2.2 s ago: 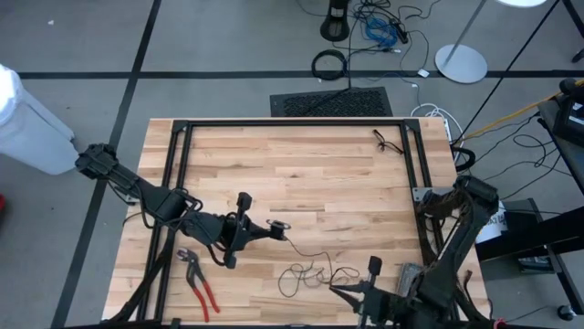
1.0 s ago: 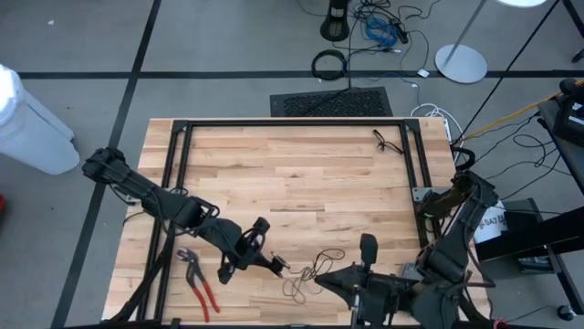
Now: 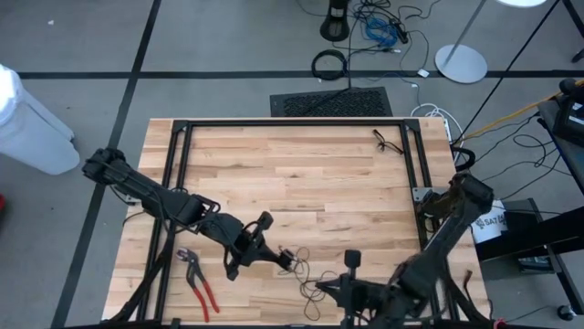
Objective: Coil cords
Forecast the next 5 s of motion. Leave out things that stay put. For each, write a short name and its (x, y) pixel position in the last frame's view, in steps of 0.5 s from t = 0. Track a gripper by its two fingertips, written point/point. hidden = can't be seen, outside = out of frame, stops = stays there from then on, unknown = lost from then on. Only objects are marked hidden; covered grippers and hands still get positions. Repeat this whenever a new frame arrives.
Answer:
small black spool: (288, 260) (288, 258) (287, 258) (287, 259) (285, 261) (284, 264) (283, 267) (281, 268) (279, 277) (281, 280) (283, 284)
thin black cord: (309, 284) (308, 284) (307, 283) (307, 285) (307, 287) (306, 288) (301, 288) (303, 287) (303, 280) (298, 278) (293, 277)
robot's left gripper: (277, 260)/(277, 260) (277, 259)/(276, 260) (277, 258)/(277, 259) (277, 258)/(277, 259) (274, 263)/(274, 264) (274, 263)/(274, 264) (273, 267)/(272, 268) (272, 265)/(272, 266) (270, 276)/(269, 276) (270, 278)/(270, 278) (273, 281)/(273, 282)
robot's right gripper: (316, 283)/(316, 283) (310, 279)/(312, 267) (301, 280)/(304, 268) (301, 272)/(301, 270) (305, 292)/(305, 292) (302, 291)/(302, 291) (292, 276)/(292, 276) (315, 283)/(315, 283) (302, 257)/(302, 257) (282, 254)/(282, 254) (274, 254)/(274, 254)

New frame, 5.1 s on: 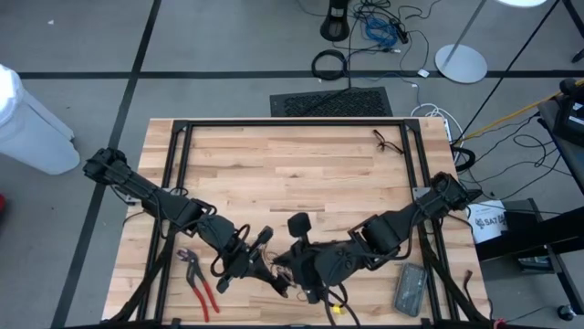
small black spool: (283, 284) (282, 292) (276, 300) (279, 292) (281, 280) (284, 265) (286, 260) stops
robot's left gripper: (273, 281)/(273, 282) (271, 288)/(271, 288) (265, 298)/(264, 299) (268, 292)/(268, 292) (269, 280)/(269, 281) (273, 270)/(273, 271) (275, 261)/(275, 261) stops
robot's right gripper: (274, 259)/(274, 259) (274, 269)/(274, 269) (275, 266)/(275, 266) (282, 273)/(282, 273) (296, 278)/(296, 278) (310, 269)/(310, 265) (325, 287)/(326, 282) (319, 279)/(321, 274) (309, 259)/(311, 255) (300, 261)/(302, 255) (296, 264)/(298, 252)

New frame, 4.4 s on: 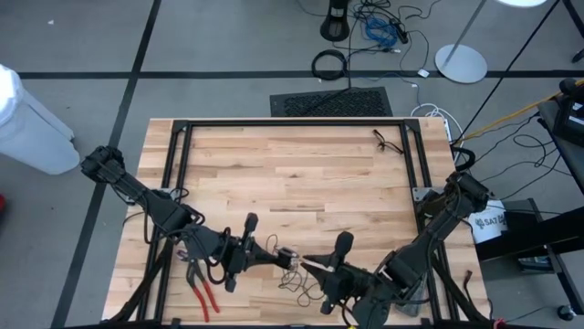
small black spool: (287, 258) (286, 257) (285, 257) (285, 258) (290, 251) (296, 242) (306, 236) (315, 227) stops
thin black cord: (297, 278) (297, 277) (296, 277) (296, 278) (296, 276) (297, 274) (301, 270) (304, 264) (306, 262) stops
robot's left gripper: (276, 260)/(276, 261) (276, 260)/(275, 261) (276, 260)/(276, 261) (276, 260)/(276, 260) (275, 261)/(275, 262) (276, 248)/(275, 255) (270, 224)/(272, 232) (289, 248)/(291, 255) (299, 245)/(305, 259) (301, 233)/(309, 247) (303, 232)/(309, 243)
robot's right gripper: (302, 261)/(303, 256) (295, 262)/(297, 251) (295, 263)/(297, 251) (290, 255)/(291, 250) (291, 254)/(291, 253) (298, 246)/(298, 246) (319, 232)/(319, 232) (327, 222)/(327, 222) stops

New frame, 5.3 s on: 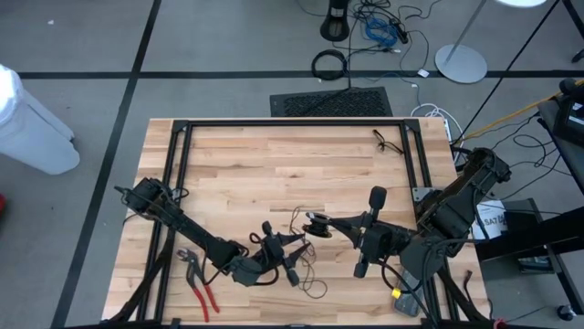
small black spool: (318, 225) (318, 226) (328, 251) (339, 251) (353, 252) (370, 226) (387, 199) (403, 173) (411, 183) (384, 194) (356, 207)
thin black cord: (308, 259) (303, 255) (297, 260) (295, 263) (295, 269) (299, 263) (303, 256) (307, 250) (312, 252) (314, 264) (314, 274)
robot's left gripper: (305, 235)/(310, 244) (299, 239)/(299, 239) (284, 240)/(284, 240) (273, 249)/(273, 249) (265, 259)/(265, 259) (265, 260)/(265, 260) (265, 261)/(265, 261) (265, 261)/(265, 261) (265, 261)/(266, 262) (258, 264)/(265, 275) (269, 233)/(277, 246)
robot's right gripper: (330, 220)/(330, 220) (330, 221)/(330, 221) (340, 244)/(340, 244) (353, 245)/(353, 245) (368, 247)/(368, 247) (383, 227)/(383, 227) (401, 203)/(401, 203) (426, 166)/(426, 166) (422, 171)/(422, 171) (389, 174)/(389, 174) (357, 193)/(357, 193)

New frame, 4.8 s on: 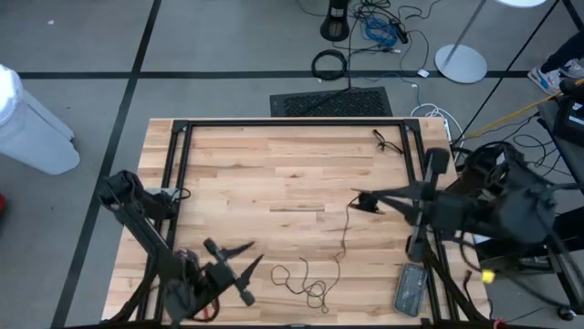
small black spool: (368, 201) (339, 217) (318, 236) (315, 244) (315, 246) (314, 245) (313, 243) (301, 237) (294, 243) (293, 252) (293, 251)
thin black cord: (316, 271) (311, 277) (308, 282) stops
robot's left gripper: (254, 244)/(263, 256) (281, 227)/(288, 242) (291, 256)/(294, 272) (300, 248)/(303, 262) (308, 246)/(310, 261) (312, 246)/(313, 253) (311, 249)/(311, 249) (292, 241)/(292, 241) (289, 254)/(289, 254) stops
robot's right gripper: (371, 192)/(371, 192) (334, 205)/(334, 205) (317, 234)/(317, 234) (314, 239)/(314, 239) (314, 239)/(314, 239) (313, 240)/(313, 240) (318, 243)/(318, 242) (363, 257)/(363, 250) (339, 263)/(341, 257) (308, 269)/(310, 256) (293, 272)/(296, 257)

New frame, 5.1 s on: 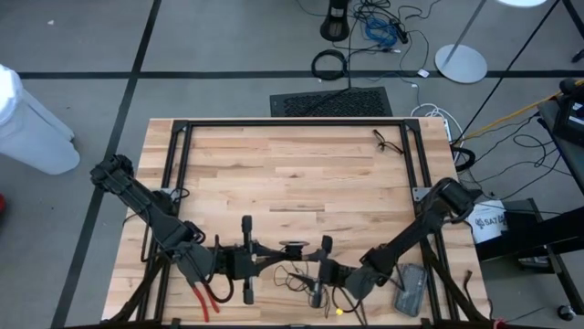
small black spool: (293, 250) (292, 253) (286, 269) (284, 270) (282, 270) (282, 270) (284, 272) (286, 284) (287, 296) (288, 302) (289, 306)
thin black cord: (304, 284) (304, 284) (305, 283) (308, 287) (309, 289) (308, 289) (306, 288) (305, 289) (304, 290) (305, 295) (304, 296)
robot's left gripper: (288, 255)/(288, 256) (287, 256)/(287, 257) (279, 275)/(278, 276) (277, 271)/(277, 272) (275, 271)/(275, 272) (275, 272)/(274, 273) (276, 270)/(275, 270) (274, 275)/(274, 276) (276, 299)/(276, 300) (280, 302)/(279, 302) (280, 303)/(280, 303)
robot's right gripper: (290, 272)/(293, 258) (292, 267)/(292, 266) (301, 269)/(301, 269) (315, 285)/(315, 285) (321, 290)/(321, 290) (321, 300)/(321, 300) (323, 302)/(323, 302) (315, 298)/(315, 298) (304, 301)/(304, 301) (291, 287)/(291, 287) (282, 282)/(282, 282)

